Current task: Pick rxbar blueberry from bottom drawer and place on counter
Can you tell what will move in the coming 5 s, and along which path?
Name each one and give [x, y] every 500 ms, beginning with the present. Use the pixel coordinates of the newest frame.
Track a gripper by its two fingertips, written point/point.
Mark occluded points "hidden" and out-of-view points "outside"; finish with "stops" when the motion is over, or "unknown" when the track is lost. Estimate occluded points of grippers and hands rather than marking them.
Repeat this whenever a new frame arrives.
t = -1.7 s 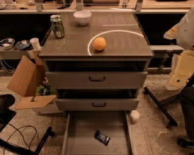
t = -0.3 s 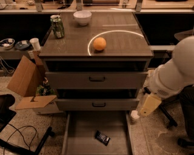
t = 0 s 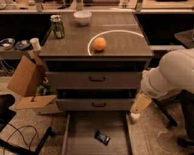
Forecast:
robot gripper: [132, 111]/[143, 72] [125, 110]/[137, 75] [121, 112]/[134, 78] [116, 121]/[129, 88] [108, 139]/[118, 108] [110, 143]/[119, 115] [110, 143]/[119, 117] [108, 143]/[117, 119] [103, 141]/[113, 120] [101, 145]/[111, 124] [99, 148]/[108, 129]

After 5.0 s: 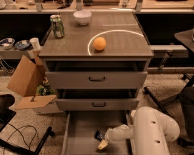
dark blue rxbar snack bar: [102, 138] [102, 138] [102, 138] [102, 139] [103, 137] [107, 131] [119, 122] [130, 114] [134, 104] [135, 103] [135, 101]
robot gripper: [99, 148]/[108, 129] [100, 146]/[106, 131] [100, 143]/[104, 133] [100, 142]/[103, 135] [100, 140]/[103, 133] [105, 134]/[107, 126] [116, 126]/[119, 117] [126, 117]/[129, 108] [129, 107]/[134, 96] [130, 106]/[135, 95] [130, 104]/[135, 93]

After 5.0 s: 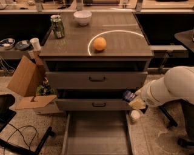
dark blue rxbar snack bar: [135, 101] [146, 81] [145, 58] [139, 34] [133, 11] [131, 11] [130, 12] [127, 15] [125, 22] [121, 36] [121, 36]
robot gripper: [130, 104]/[135, 93] [139, 84]/[145, 73] [139, 62]/[144, 52] [134, 39]/[139, 29] [129, 15]/[134, 7] [127, 16]/[132, 7] [125, 16]/[130, 7] [123, 17]/[128, 7] [120, 19]/[128, 6] [119, 21]/[132, 2] [122, 14]/[135, 0]

